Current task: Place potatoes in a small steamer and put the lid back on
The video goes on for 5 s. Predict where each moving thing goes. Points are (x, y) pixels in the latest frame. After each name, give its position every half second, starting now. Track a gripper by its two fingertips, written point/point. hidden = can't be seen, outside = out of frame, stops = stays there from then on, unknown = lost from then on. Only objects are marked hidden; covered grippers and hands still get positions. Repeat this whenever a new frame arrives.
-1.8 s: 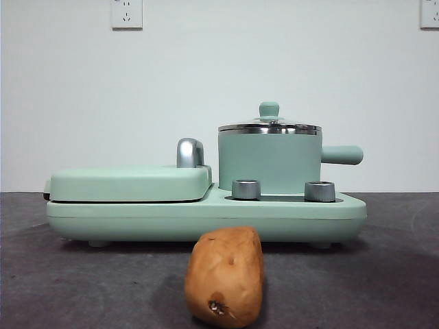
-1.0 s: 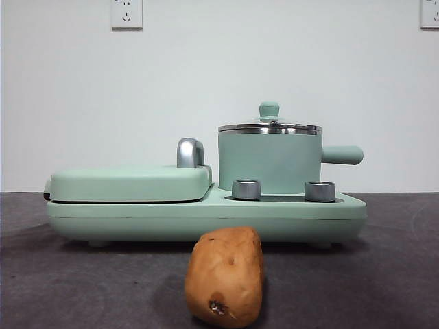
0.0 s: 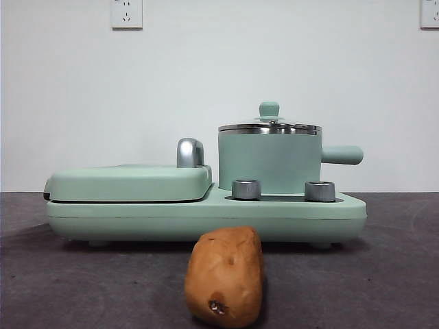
glass lid with green knob: (270, 121) (270, 121) (270, 121) (270, 121) (270, 121) (266, 92) (216, 52) (147, 17) (126, 1) stops
orange-brown potato: (225, 277) (225, 277) (225, 277) (225, 277) (225, 277) (225, 277) (225, 277) (225, 277) (227, 277) (235, 256) (225, 127)
left gripper: outside outside (225, 57)/(262, 26) (257, 102)/(295, 89) (260, 116)/(290, 111) (256, 83)/(278, 80) (205, 37)/(229, 35) outside outside outside outside
right gripper: outside outside outside outside outside outside (279, 32)/(363, 77) (208, 158)/(311, 178) (183, 258)/(267, 256) (200, 256)/(263, 245) (203, 120)/(248, 123)

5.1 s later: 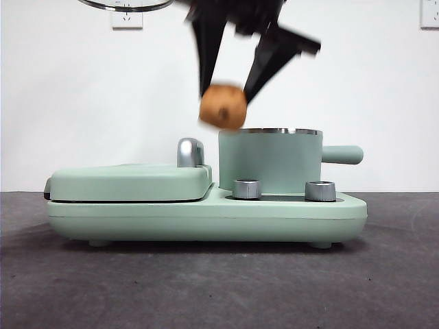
glass lid with green knob: (125, 0) (124, 0) (124, 0) (127, 0) (136, 0) (155, 0) (194, 7) (235, 41) (255, 57) (242, 12) hidden
orange-brown potato: (223, 106) (270, 87) (272, 133) hidden hidden hidden hidden hidden hidden hidden hidden
right gripper: (202, 98)/(246, 104) (254, 81)/(287, 85) (255, 130)/(286, 132) (250, 124)/(290, 130) (264, 75)/(310, 87) outside outside outside outside outside outside

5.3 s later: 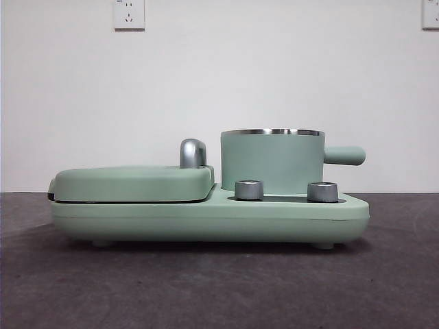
glass lid with green knob: hidden (214, 43) (252, 92) (266, 93) (268, 111) (271, 117) (272, 119) (272, 119) stops
left gripper: outside (199, 30)/(224, 17) (241, 83)/(263, 76) (256, 84)/(277, 79) (258, 101)/(280, 98) (262, 107)/(284, 105) (264, 111)/(285, 109) (264, 112)/(285, 109) (258, 114)/(282, 111) (238, 105)/(288, 95) outside

